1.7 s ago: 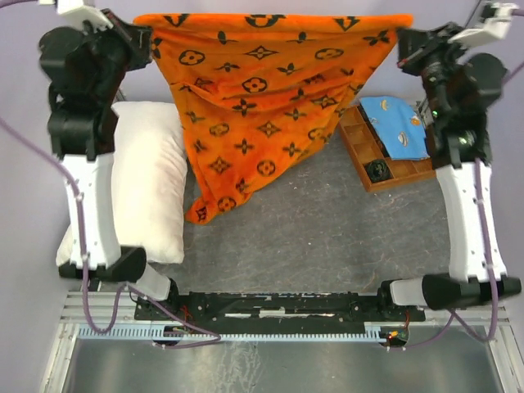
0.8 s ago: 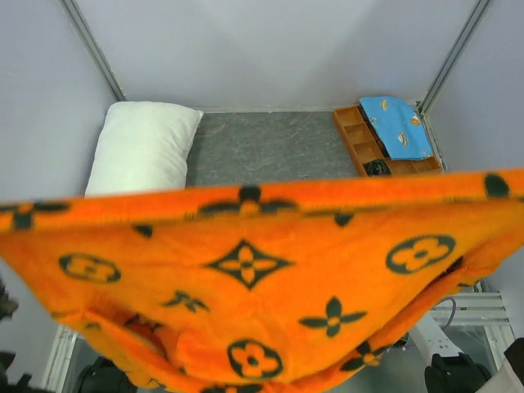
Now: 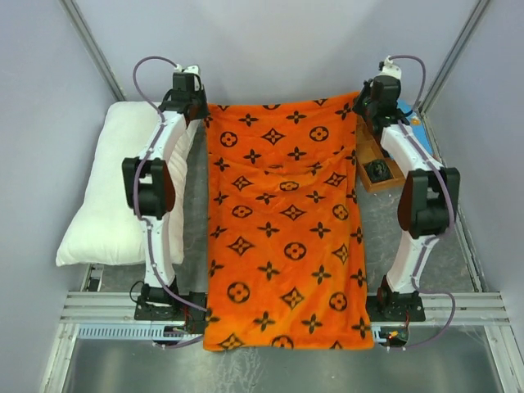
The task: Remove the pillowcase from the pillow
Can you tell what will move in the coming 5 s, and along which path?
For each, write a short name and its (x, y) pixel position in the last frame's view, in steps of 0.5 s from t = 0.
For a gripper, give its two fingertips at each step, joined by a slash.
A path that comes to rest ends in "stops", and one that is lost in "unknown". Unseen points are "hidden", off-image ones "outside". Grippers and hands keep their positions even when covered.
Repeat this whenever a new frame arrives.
orange patterned pillowcase: (286, 223) (280, 179) (272, 133) (262, 122) (259, 183) (271, 172) (275, 172) (275, 164) (274, 183) (273, 191) (272, 174)
robot's left gripper: (205, 111)/(205, 111) (194, 60)/(194, 60) (169, 31)/(169, 31) (3, 75)/(3, 75) (6, 90)/(6, 90) (147, 32)/(147, 32) (195, 76)/(195, 76) (187, 75)/(187, 75) (188, 166)/(188, 166) (198, 206)/(198, 206) (200, 177)/(200, 177)
robot's right gripper: (358, 98)/(358, 98) (365, 51)/(365, 51) (383, 19)/(383, 19) outside (519, 57)/(519, 57) (404, 11)/(404, 11) (350, 61)/(350, 61) (359, 70)/(359, 70) (356, 164)/(356, 164) (345, 204)/(345, 204) (346, 181)/(346, 181)

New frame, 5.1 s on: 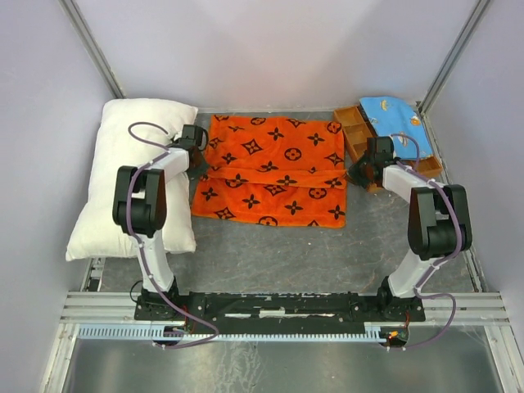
orange patterned pillowcase: (272, 172) (273, 174) (272, 183) (273, 181) (276, 179) (279, 177) (275, 187) (276, 189) (273, 198) (272, 194) (278, 170)
robot's left gripper: (201, 175)/(201, 175) (193, 157)/(193, 157) (194, 207)/(194, 207) (198, 207)/(198, 207) (207, 203)/(207, 203) (199, 175)/(199, 175) (200, 225)/(200, 225) (198, 172)/(198, 172) (196, 235)/(196, 235) (200, 227)/(200, 227) (207, 191)/(207, 191)
robot's right gripper: (346, 177)/(346, 177) (356, 141)/(356, 141) (350, 214)/(350, 214) (350, 204)/(350, 204) (357, 191)/(357, 191) (361, 158)/(361, 158) (355, 214)/(355, 214) (363, 170)/(363, 170) (358, 228)/(358, 228) (352, 212)/(352, 212) (357, 186)/(357, 186)

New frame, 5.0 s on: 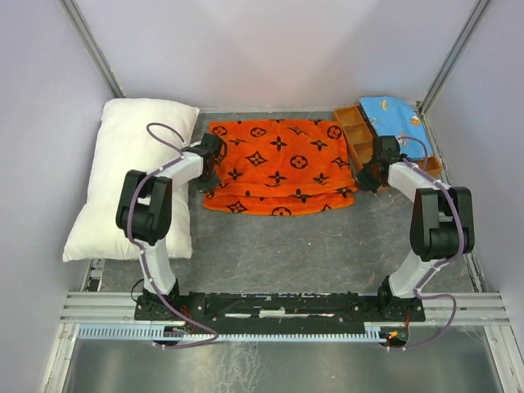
orange patterned pillowcase: (278, 167) (278, 171) (278, 173) (277, 174) (277, 176) stops
robot's left gripper: (207, 191)/(207, 191) (200, 202)/(200, 202) (188, 181)/(214, 174) (223, 186)/(247, 186) (216, 208)/(241, 208) (208, 224)/(233, 222) (229, 204)/(236, 203) (198, 180)/(212, 175) (199, 178)/(207, 174) (207, 180)/(213, 177) (210, 178)/(210, 178)
robot's right gripper: (357, 185)/(357, 185) (359, 192)/(359, 192) (346, 173)/(367, 183) (297, 185)/(322, 184) (302, 211)/(326, 208) (307, 225)/(331, 221) (293, 205)/(294, 205) (295, 207)/(298, 207) (294, 187)/(297, 187) (296, 193)/(299, 193) (297, 194)/(299, 194)

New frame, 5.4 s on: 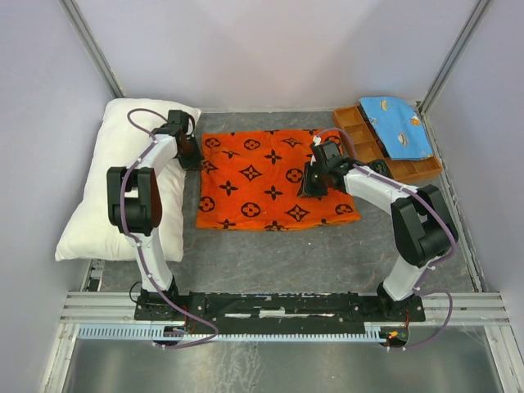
wooden compartment tray: (387, 147) (387, 147) (391, 147) (396, 146) (400, 145) (404, 144) stops
blue printed cloth: (395, 128) (395, 128) (401, 128) (406, 128) (411, 128) (416, 128) stops
robot's left gripper: (202, 169)/(202, 169) (185, 178)/(207, 172) (204, 129)/(214, 126) (209, 147)/(222, 143) (209, 146)/(224, 140) (200, 143)/(221, 135) (196, 146)/(217, 139) (193, 147)/(215, 140) (194, 139)/(217, 133) (196, 141)/(218, 136) (195, 142)/(218, 138)
robot's right gripper: (298, 195)/(300, 195) (297, 195)/(305, 196) (313, 137)/(316, 138) (326, 140)/(328, 141) (337, 133)/(345, 137) (337, 130)/(352, 134) (321, 133)/(337, 134) (322, 140)/(336, 137) (329, 141)/(344, 138) (332, 139)/(346, 138) (328, 140)/(339, 138)

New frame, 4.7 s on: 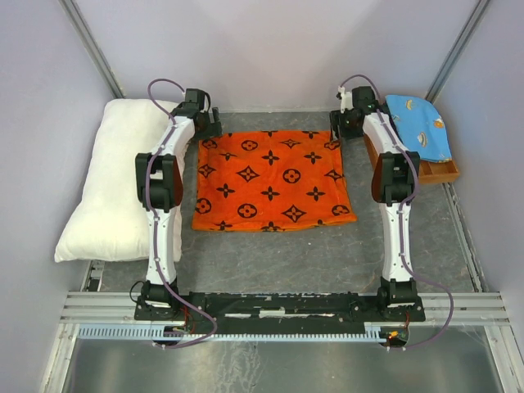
orange patterned pillowcase: (272, 181) (272, 181) (274, 180) (279, 177) (280, 177) (279, 177) (281, 176) (285, 168) (289, 165) (294, 179) (294, 191)
robot's left gripper: (196, 142)/(218, 137) (195, 142)/(218, 138) (197, 140)/(220, 136) (203, 141)/(224, 137) (211, 131)/(223, 129) (215, 132)/(227, 130) (220, 132)/(220, 132) (218, 115)/(218, 115) (215, 111)/(215, 111) (216, 149)/(216, 149) (214, 169)/(214, 169)
robot's right gripper: (330, 141)/(345, 138) (329, 139)/(335, 138) (336, 139)/(336, 139) (344, 139)/(344, 139) (344, 140)/(344, 140) (344, 144)/(344, 144) (345, 142)/(345, 142) (353, 117)/(353, 117) (365, 116)/(365, 116) (377, 152)/(377, 152) (375, 188)/(375, 188)

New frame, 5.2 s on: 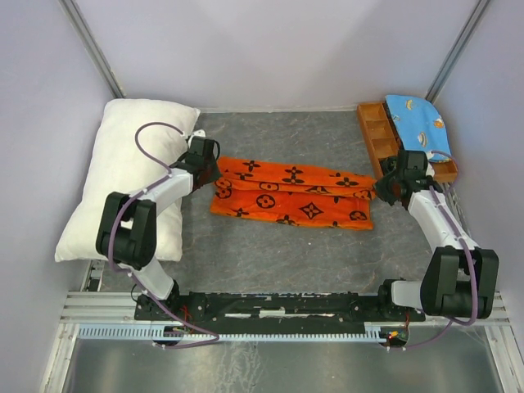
orange patterned pillowcase: (293, 194) (292, 202) (295, 206) (295, 206) (294, 208) (294, 208) (292, 214) (291, 214) (290, 215) stops
robot's left gripper: (213, 174)/(213, 174) (213, 186)/(213, 186) (196, 162)/(222, 154) (210, 188)/(233, 186) (210, 212)/(233, 211) (233, 197)/(239, 197) (228, 200)/(234, 200) (224, 226)/(224, 226) (228, 177)/(232, 176) (271, 186)/(271, 186) (239, 195)/(239, 195)
robot's right gripper: (375, 190)/(375, 190) (375, 208)/(375, 208) (375, 172)/(398, 190) (357, 192)/(381, 200) (351, 219)/(374, 225) (323, 213)/(330, 214) (321, 216)/(329, 217) (353, 234)/(353, 234) (336, 195)/(336, 195) (290, 198)/(290, 198) (335, 198)/(335, 198)

